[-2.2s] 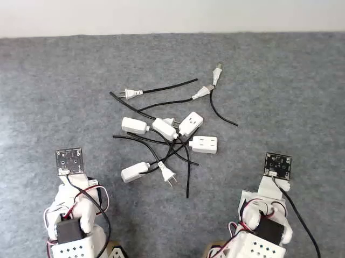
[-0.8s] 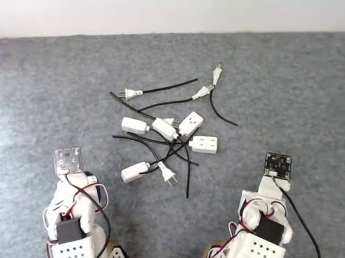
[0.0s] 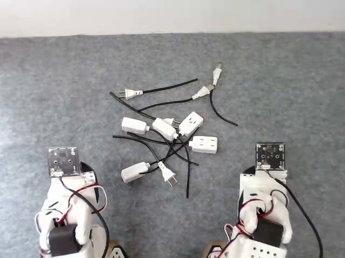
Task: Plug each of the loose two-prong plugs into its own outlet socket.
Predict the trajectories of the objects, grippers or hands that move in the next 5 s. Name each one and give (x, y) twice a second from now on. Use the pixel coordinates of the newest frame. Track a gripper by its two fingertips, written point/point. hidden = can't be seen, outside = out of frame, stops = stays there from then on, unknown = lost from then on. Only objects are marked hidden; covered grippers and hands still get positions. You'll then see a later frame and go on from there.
white outlet socket with black cord: (135, 172) (135, 172) (135, 172) hidden hidden hidden hidden (112, 131) (128, 130) (154, 129) (180, 138)
white outlet socket with black cord: (164, 129) (164, 129) (164, 129) (164, 129) (164, 129) (164, 129) (161, 125) (154, 119) (150, 113) (148, 108) (147, 104)
white two-prong plug with black cord: (167, 173) (167, 173) (167, 173) (167, 173) (166, 172) (166, 172) (165, 167) (163, 157) hidden hidden hidden
left gripper: (77, 165)/(83, 163) (80, 161)/(87, 161) (96, 157)/(107, 159) (135, 171)/(150, 184) (127, 167)/(139, 188) (125, 165)/(133, 182) (120, 154)/(127, 168) (110, 134)/(118, 147) (120, 129)/(131, 139) (144, 132)/(159, 138) (170, 147)/(187, 150)
right gripper: (251, 168)/(258, 169) (253, 161)/(259, 161) (254, 161)/(262, 162) (258, 170)/(265, 171) stops

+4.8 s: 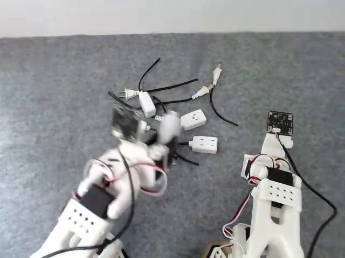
white outlet socket with black cord: (169, 128) (197, 152) (209, 169) (209, 171) hidden hidden hidden (187, 171) (185, 172) (182, 173) (180, 174)
left gripper: (158, 134)/(176, 138) (188, 166)/(204, 168) (199, 178)/(216, 180) (195, 175)/(210, 175) (205, 174)/(219, 177) (206, 174)/(221, 180) (200, 172)/(215, 176) (187, 167)/(201, 169) (178, 164)/(194, 166) (176, 164)/(193, 165) (173, 164)/(192, 164)
right gripper: (258, 170)/(265, 171) (263, 171)/(271, 173) (264, 170)/(272, 172) (263, 171)/(271, 173) (263, 171)/(271, 173) (264, 172)/(272, 173) (266, 172)/(274, 174) stops

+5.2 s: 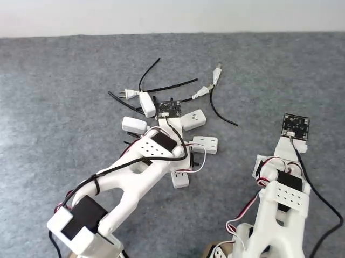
white outlet socket with black cord: (179, 174) (177, 176) (176, 177) (178, 177) (180, 177) (181, 177) (179, 177) (177, 178) (172, 177) (168, 176) (168, 175)
left gripper: (172, 164)/(192, 164) (171, 165)/(194, 165) (170, 166)/(196, 165) (175, 168)/(202, 168) (179, 169)/(208, 170) (180, 170)/(208, 172) (175, 171)/(201, 172) (171, 171)/(193, 172) (165, 171)/(187, 174) (162, 172)/(184, 178) (162, 168)/(184, 175)

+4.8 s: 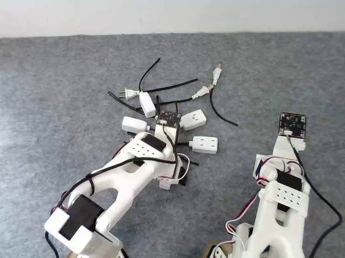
white outlet socket with black cord: (168, 175) (168, 175) (168, 175) hidden (156, 173) stops
left gripper: (161, 174)/(184, 181) (162, 158)/(183, 165) (176, 157)/(194, 167) (169, 167)/(184, 177) (156, 157)/(170, 162) (156, 150)/(170, 156) (147, 154)/(160, 163) (142, 168)/(157, 177) (149, 171)/(166, 184) (147, 169)/(171, 180) (146, 170)/(172, 180)

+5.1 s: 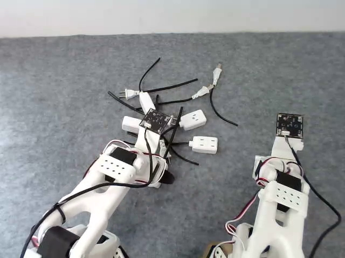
white outlet socket with black cord: (156, 173) (156, 173) (155, 172) (146, 167) (128, 157) (112, 151) (93, 149) stops
left gripper: (146, 170)/(172, 180) (147, 169)/(168, 177) (147, 167)/(165, 174) (138, 163)/(156, 168) (119, 155)/(137, 157) (104, 151)/(121, 150) (84, 151)/(102, 147) (84, 153)/(102, 148) stops
right gripper: (266, 171)/(273, 173) (266, 171)/(273, 173) (264, 172)/(271, 173) (244, 170)/(252, 169) (204, 165)/(215, 161) (175, 156)/(190, 150) (162, 153)/(178, 146) (157, 152)/(174, 145) stops

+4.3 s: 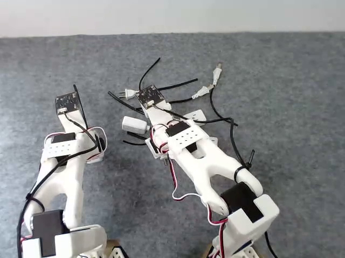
white outlet socket with black cord: (93, 149) (93, 149) (93, 149) (93, 149) (93, 149) (93, 149) (103, 148) (151, 160) (172, 162) (168, 159) (149, 141)
white outlet socket with black cord: (192, 120) (192, 120) (192, 120) (192, 120) (192, 120) hidden (192, 120) (204, 117) (208, 115) stops
white two-prong plug with black cord: (165, 152) (165, 152) (166, 152) (166, 153) (165, 152) (172, 156) (204, 153) (215, 153) (220, 153) stops
left gripper: (84, 153)/(102, 149) (84, 154)/(103, 150) (84, 155)/(103, 151) (85, 155)/(103, 152) (85, 155)/(103, 152) (85, 151)/(103, 147) (95, 147)/(113, 145) (143, 160)/(161, 160) (164, 160)/(181, 162) (160, 155)/(177, 157) (141, 138)/(159, 140)
right gripper: (157, 153)/(174, 146) (158, 152)/(172, 146) (159, 151)/(171, 146) (160, 150)/(170, 146) (160, 148)/(170, 145) (167, 152)/(176, 148) (199, 149)/(210, 147) (211, 148)/(221, 146) (215, 148)/(225, 146) stops

